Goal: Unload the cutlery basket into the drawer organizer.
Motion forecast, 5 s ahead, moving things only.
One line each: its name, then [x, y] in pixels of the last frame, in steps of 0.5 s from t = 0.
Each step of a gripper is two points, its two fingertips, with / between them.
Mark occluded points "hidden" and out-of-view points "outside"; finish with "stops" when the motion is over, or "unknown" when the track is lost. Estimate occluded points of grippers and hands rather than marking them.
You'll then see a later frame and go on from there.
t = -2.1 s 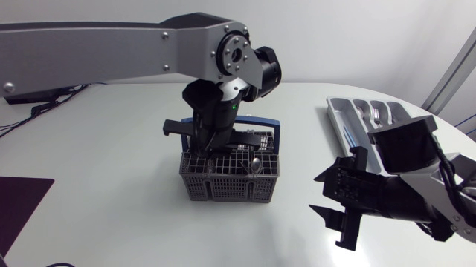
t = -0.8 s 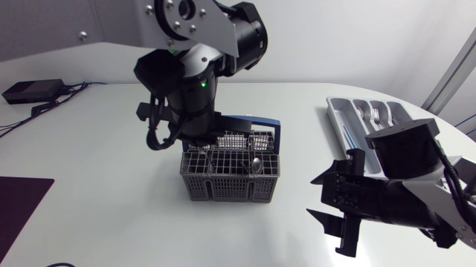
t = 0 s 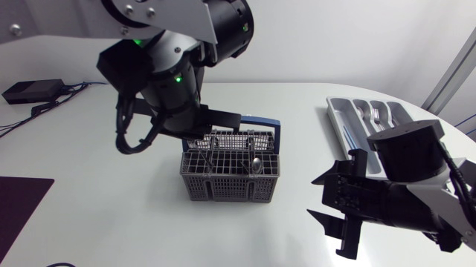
shiny metal spoon: [204, 152] [205, 153] [227, 167] [243, 187] hidden hidden [246, 193] [276, 191] [323, 187] [371, 182] [404, 172]
robot's left gripper: [187, 142]/[188, 142] [185, 136]/[186, 137] [208, 155]/[209, 155] [225, 175]/[226, 176] [226, 181]/[227, 181] [227, 180]/[228, 181] [221, 180]/[241, 189] [212, 143]/[251, 152] [206, 135]/[246, 141] [208, 145]/[248, 146] [212, 151]/[251, 149]
robot's right gripper: [308, 213]/[313, 185] [305, 209]/[312, 179] [280, 212]/[288, 176] [253, 215]/[262, 180] [238, 202]/[243, 181] [239, 193]/[239, 191] [238, 193]/[238, 192] [256, 199]/[256, 199] [317, 189]/[317, 188] [360, 188]/[360, 187] [395, 177]/[395, 177]

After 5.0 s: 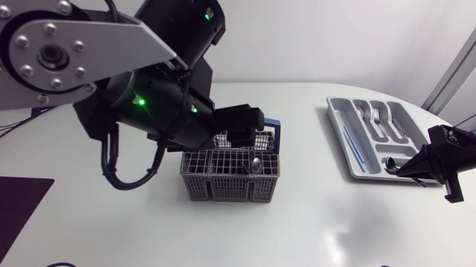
shiny metal spoon: [404, 172] [416, 167] [416, 170] stops
robot's left gripper: [212, 151]/[251, 149] [216, 152]/[254, 150] [220, 155]/[258, 153] [224, 157]/[262, 153] [223, 167]/[254, 163] [218, 172]/[250, 165] [216, 178]/[244, 167] [227, 176]/[248, 166] [230, 171]/[243, 164] [240, 173]/[248, 169] [242, 173]/[247, 171]
robot's right gripper: [395, 177]/[395, 177] [407, 172]/[407, 172] [408, 173]/[408, 172] [414, 175]/[411, 151] [395, 174]/[397, 145] [379, 190]/[380, 157] [369, 199]/[370, 164] [363, 206]/[365, 169] [362, 208]/[364, 170] stops

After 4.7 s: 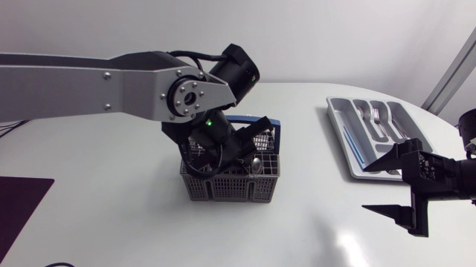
small metal spoon: [247, 172] [247, 172] [247, 172] [248, 168] [249, 164] [247, 157] [244, 153] [244, 152] [250, 151] stops
robot's left gripper: [241, 172]/[248, 169] [244, 171]/[246, 170] [246, 169]/[246, 169] [245, 164]/[245, 164] [247, 159]/[248, 158] [245, 149]/[246, 149] [239, 145]/[239, 144] [240, 143]/[240, 143] [248, 141]/[249, 140] stops
robot's right gripper: [361, 210]/[362, 172] [361, 210]/[362, 172] [360, 211]/[362, 174] [355, 212]/[356, 172] [351, 214]/[352, 174] [339, 216]/[340, 175] [315, 212]/[318, 170] [272, 187]/[286, 145] [247, 162]/[262, 133] [245, 155]/[253, 141] [246, 152]/[249, 147]

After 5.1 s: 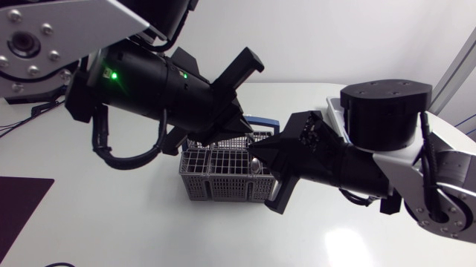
small metal spoon: [251, 151] [251, 152] [276, 163] [336, 160] [382, 157] [412, 159] [418, 165] [418, 168] [417, 172] [416, 172] hidden
robot's left gripper: [251, 138]/[251, 137] [248, 146]/[270, 128] [233, 133]/[269, 95] [218, 151]/[255, 124] [223, 165]/[264, 150] [224, 161]/[265, 153] [224, 161]/[265, 155] [225, 162]/[266, 157] [226, 166]/[267, 163] [229, 165]/[269, 166] [232, 160]/[272, 164]
robot's right gripper: [247, 151]/[249, 148] [247, 152]/[247, 152] [269, 168]/[269, 168] [330, 162]/[330, 162] [370, 161]/[370, 161] [404, 157]/[404, 157] [415, 168]/[415, 168] [417, 170]/[417, 168] [417, 172]/[417, 162] [393, 179]/[393, 164] [366, 192]/[366, 177]

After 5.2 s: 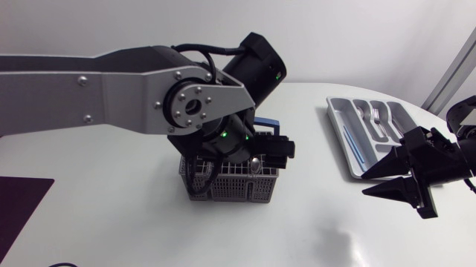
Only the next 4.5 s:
robot's left gripper: [234, 162]/[273, 166] [235, 163]/[273, 169] [234, 165]/[271, 171] [234, 168]/[271, 174] [235, 168]/[272, 173] [237, 170]/[272, 174] [239, 168]/[262, 171] [235, 164]/[258, 167] [223, 162]/[247, 166] [217, 159]/[243, 162]
robot's right gripper: [361, 195]/[360, 180] [352, 200]/[350, 183] [335, 194]/[336, 178] [320, 191]/[326, 176] [313, 192]/[321, 177] [309, 195]/[316, 179] [303, 199]/[310, 182] [298, 200]/[305, 184] [293, 200]/[300, 184] [290, 201]/[297, 184]

